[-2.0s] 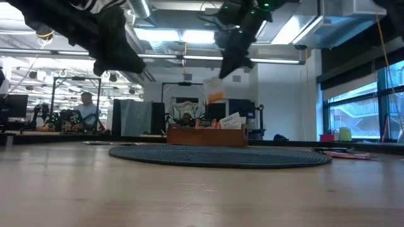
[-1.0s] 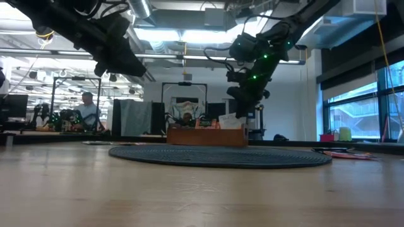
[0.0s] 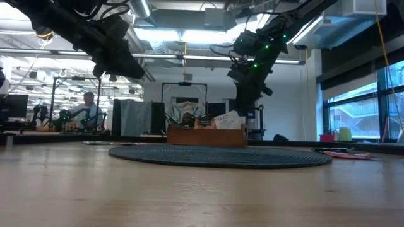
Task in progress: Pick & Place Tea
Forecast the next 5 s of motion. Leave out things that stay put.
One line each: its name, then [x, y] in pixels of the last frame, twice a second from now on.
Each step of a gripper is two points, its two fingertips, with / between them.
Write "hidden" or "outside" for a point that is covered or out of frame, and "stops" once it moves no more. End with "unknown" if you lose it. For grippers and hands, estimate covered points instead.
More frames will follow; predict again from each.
white Tazo tea packet: [229, 124] [229, 124] [229, 124] [229, 124] [229, 125] [229, 126] [230, 126] [228, 124] [226, 121] [229, 122] [232, 131]
robot's right gripper: [236, 109]/[240, 110] [229, 104]/[232, 106] [231, 106]/[235, 107] [232, 109]/[238, 110] [230, 113]/[236, 115] [232, 115]/[235, 116] [235, 116]/[235, 116] [232, 113]/[232, 113] [231, 108]/[231, 108] [238, 110]/[238, 110] [239, 113]/[241, 114]

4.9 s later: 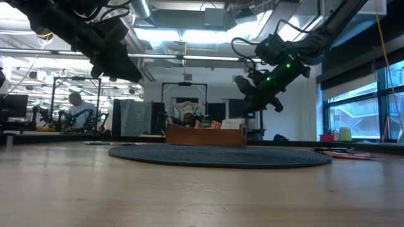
robot's left gripper: [139, 81]/[142, 78] [140, 80]/[143, 77] [140, 80]/[143, 77] [140, 79]/[143, 77] [128, 95]/[132, 93] [146, 115]/[150, 113] [187, 95]/[189, 91] [239, 83]/[242, 78] [246, 93]/[250, 88] [246, 92]/[250, 87] [244, 96]/[249, 90]
robot's right gripper: [239, 114]/[240, 114] [224, 97]/[226, 100] [236, 127]/[239, 128] [247, 128]/[250, 128] [218, 104]/[221, 107] [216, 93]/[217, 98] [289, 93]/[289, 94] [328, 109]/[335, 113] [339, 139]/[354, 143] [341, 151]/[354, 154] [337, 150]/[347, 153]

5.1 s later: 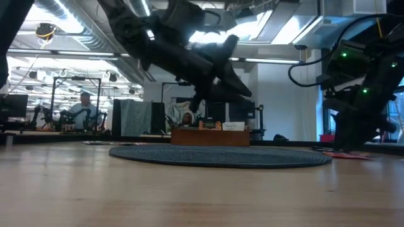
round dark placemat: [220, 155] [220, 155] [217, 155] [217, 155] [212, 155] stops
black tea packet: [330, 149] [319, 150] [312, 150] [310, 150] stops
robot's left gripper: [246, 100]/[251, 94] [288, 115]/[293, 108] [305, 112]/[310, 104] [291, 130]/[296, 123] [282, 136]/[285, 132] [280, 133]/[281, 133] [291, 146]/[292, 145] [295, 142]/[296, 142] [289, 142]/[297, 138] [291, 151]/[301, 146] [291, 152]/[301, 147]
robot's right gripper: [336, 149]/[345, 152] [328, 150]/[337, 154] [321, 149]/[330, 152] [320, 149]/[329, 152] [318, 147]/[327, 151] [318, 147]/[326, 151] [318, 147]/[327, 151] [319, 148]/[328, 152] [319, 148]/[329, 153] [320, 150]/[332, 155] [323, 151]/[327, 153]

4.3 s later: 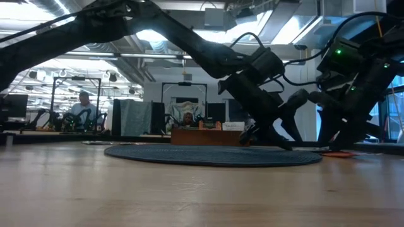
black tea packet: [309, 149] [308, 149] [307, 149] [303, 144] [292, 116] [304, 100] [299, 86] [293, 82] [286, 75] [251, 58] [217, 41]
red and orange tea packet: [343, 154] [347, 155] [351, 155] stops
robot's left gripper: [291, 151]/[301, 145] [291, 152]/[301, 147] [290, 152]/[301, 147] [287, 120]/[296, 113] [275, 99]/[280, 93] [282, 89]/[285, 84] [294, 74]/[298, 68] [290, 78]/[294, 72] [286, 74]/[286, 73] [242, 39]/[242, 39] [211, 25]/[211, 25]
robot's right gripper: [323, 150]/[334, 156] [323, 151]/[330, 154] [323, 151]/[324, 151] [317, 142]/[317, 142] [301, 106]/[301, 106] [317, 83]/[317, 83] [308, 74]/[308, 74] [303, 71]/[303, 71] [299, 67]/[299, 68] [284, 35]/[285, 43] [238, 12]/[239, 20]

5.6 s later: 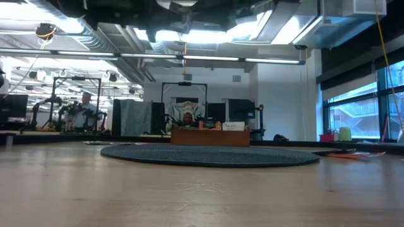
round dark placemat: [210, 155] [210, 155] [210, 155] [210, 155] [210, 155] [210, 155] [210, 155] [210, 155] [210, 155] [215, 156] [224, 157]
black tea packet: [183, 19] [182, 18] [182, 23] [187, 79] [189, 109] [189, 122] [187, 122] [187, 132] stops
orange patterned tea packet: [129, 144] [129, 144] [129, 144] [129, 144] [129, 144] [129, 144] [129, 144] [129, 144] [129, 144] [126, 144] [121, 145]
robot's left gripper: [182, 18]/[182, 18] [182, 19]/[182, 19] [178, 25]/[178, 23] [161, 22]/[160, 20] [159, 29]/[159, 26] [159, 30]/[159, 28] [159, 32]/[159, 29] [157, 36]/[157, 34] [137, 100]/[138, 99] [127, 139]/[129, 139] [120, 152]/[122, 152]
robot's right gripper: [192, 11]/[193, 19] [186, 13]/[187, 18] [190, 23]/[190, 23] [195, 73]/[195, 73] [193, 115]/[193, 115] [193, 117]/[193, 117] [191, 118]/[191, 118] [194, 116]/[196, 116] [179, 94]/[182, 99] [174, 92]/[177, 98] [172, 95]/[174, 101]

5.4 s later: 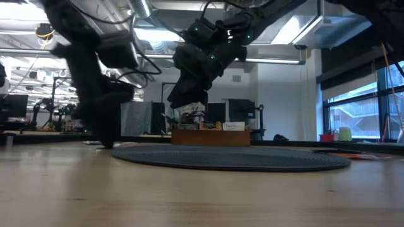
orange patterned tea packet: [117, 146] [88, 153] [96, 159] [104, 165] [109, 169] [109, 168] [120, 147] [168, 67] hidden hidden hidden
robot's left gripper: [98, 154]/[101, 154] [59, 160]/[61, 158] [77, 181]/[77, 177] [90, 176]/[89, 172] [91, 174]/[89, 171] [92, 173]/[90, 170] [98, 154]/[97, 150] [143, 20]/[145, 14] [173, 2]/outside outside outside
robot's right gripper: [170, 100]/[173, 107] [166, 103]/[168, 113] [147, 90]/[156, 110] [140, 85]/[166, 128] [131, 132]/[162, 168] [142, 149]/[153, 162] [147, 152]/[148, 153] [198, 51]/[198, 52] outside outside outside

